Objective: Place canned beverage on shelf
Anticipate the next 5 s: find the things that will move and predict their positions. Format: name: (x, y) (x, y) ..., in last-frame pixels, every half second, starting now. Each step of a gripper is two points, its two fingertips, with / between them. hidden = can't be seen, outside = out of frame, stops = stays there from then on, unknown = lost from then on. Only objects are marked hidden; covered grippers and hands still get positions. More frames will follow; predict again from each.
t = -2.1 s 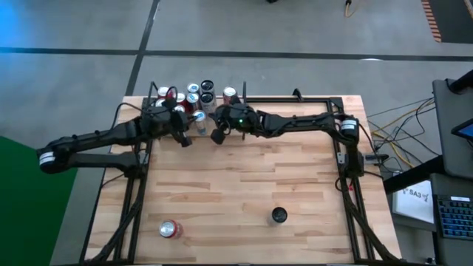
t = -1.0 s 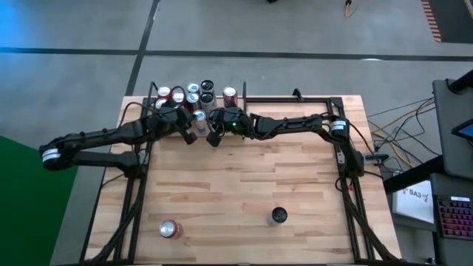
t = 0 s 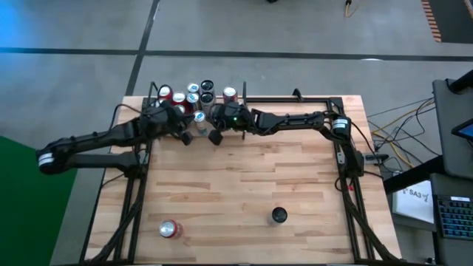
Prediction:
robot's left gripper: (195, 116)/(195, 116) (194, 116)/(194, 116) (195, 116)/(195, 116) (195, 117)/(195, 117) (196, 117)/(196, 117) (199, 129)/(199, 129) (199, 125)/(199, 125) (196, 124)/(196, 124) (194, 111)/(194, 111) stops

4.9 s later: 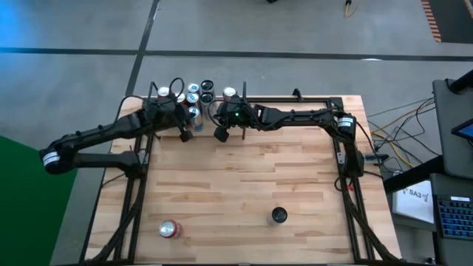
robot's left gripper: (195, 115)/(195, 115) (190, 101)/(190, 101) (192, 102)/(192, 102) (191, 99)/(191, 99) (193, 102)/(193, 102) (202, 114)/(202, 114) (211, 133)/(211, 133) (214, 148)/(214, 148) (214, 165)/(214, 165) (211, 176)/(211, 176) (210, 180)/(210, 180)
robot's right gripper: (214, 116)/(214, 116) (214, 116)/(214, 116) (218, 115)/(218, 115) (227, 118)/(227, 118) (243, 121)/(243, 121) (248, 137)/(248, 137) (254, 158)/(254, 158) (266, 181)/(266, 181) (284, 199)/(284, 199) (282, 207)/(282, 207) (273, 208)/(273, 208)

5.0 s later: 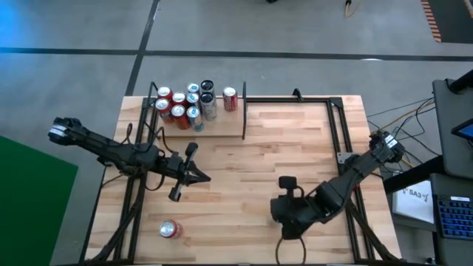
silver can with black top: (277, 216) (277, 216) (277, 216) (277, 216) (277, 216) (277, 216) (277, 216) (277, 216) (275, 214) (258, 200) (244, 172)
robot's left gripper: (210, 180)/(210, 180) (210, 179)/(210, 179) (211, 176)/(211, 176) (212, 173)/(212, 173) (212, 173)/(212, 173) (212, 173)/(212, 173) (212, 173)/(212, 173) (212, 173)/(212, 173) (212, 173)/(212, 173) (212, 173)/(212, 173) (205, 169)/(205, 169)
robot's right gripper: (273, 208)/(273, 208) (270, 215)/(270, 215) (271, 213)/(271, 213) (273, 213)/(273, 213) (277, 221)/(275, 205) (283, 227)/(281, 206) (280, 228)/(279, 207) (275, 227)/(275, 207) (272, 222)/(272, 209) (254, 210)/(253, 196) (242, 181)/(241, 168)

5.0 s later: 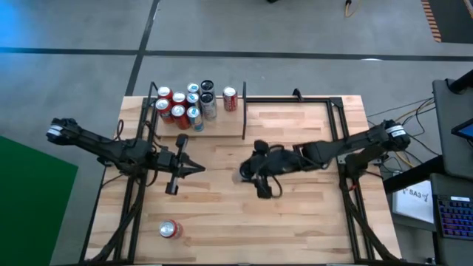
silver can with black top: (244, 172) (231, 154) (222, 139) (219, 131) (216, 123) stops
robot's left gripper: (205, 169)/(205, 169) (201, 163)/(201, 163) (199, 149)/(199, 149) (197, 139)/(197, 139) stops
robot's right gripper: (242, 181)/(241, 168) (229, 161)/(229, 148) (220, 144)/(219, 133) (214, 128)/(215, 118) (212, 124)/(214, 114) (212, 124)/(214, 115) (210, 123)/(213, 113) stops

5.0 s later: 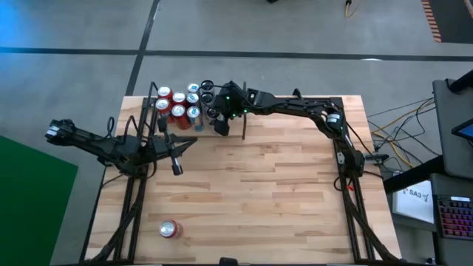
robot's right gripper: (210, 123)/(213, 110) (208, 118)/(212, 105) (208, 119)/(211, 105) (215, 129)/(215, 128) (218, 119)/(218, 119) (220, 114)/(220, 114) (225, 109)/(225, 109) (220, 115)/(220, 115) (218, 117)/(218, 117) stops

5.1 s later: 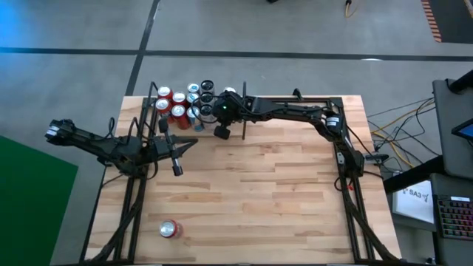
robot's left gripper: (198, 140)/(198, 140) (198, 140)/(198, 140) (198, 140)/(198, 140) (200, 142)/(200, 142) (205, 145)/(205, 145) (212, 149)/(212, 149) (214, 171)/(214, 171) (184, 205)/(184, 205) (170, 220)/(170, 220) (161, 222)/(167, 230) (158, 220)/(170, 236)
robot's right gripper: (217, 117)/(217, 117) (220, 117)/(220, 117) (227, 120)/(227, 120) (239, 129)/(239, 129) (247, 138)/(247, 138) (248, 148)/(248, 148) (252, 172)/(252, 172) (253, 177)/(253, 177) (254, 183)/(254, 183) (256, 190)/(256, 190) (256, 190)/(256, 190)

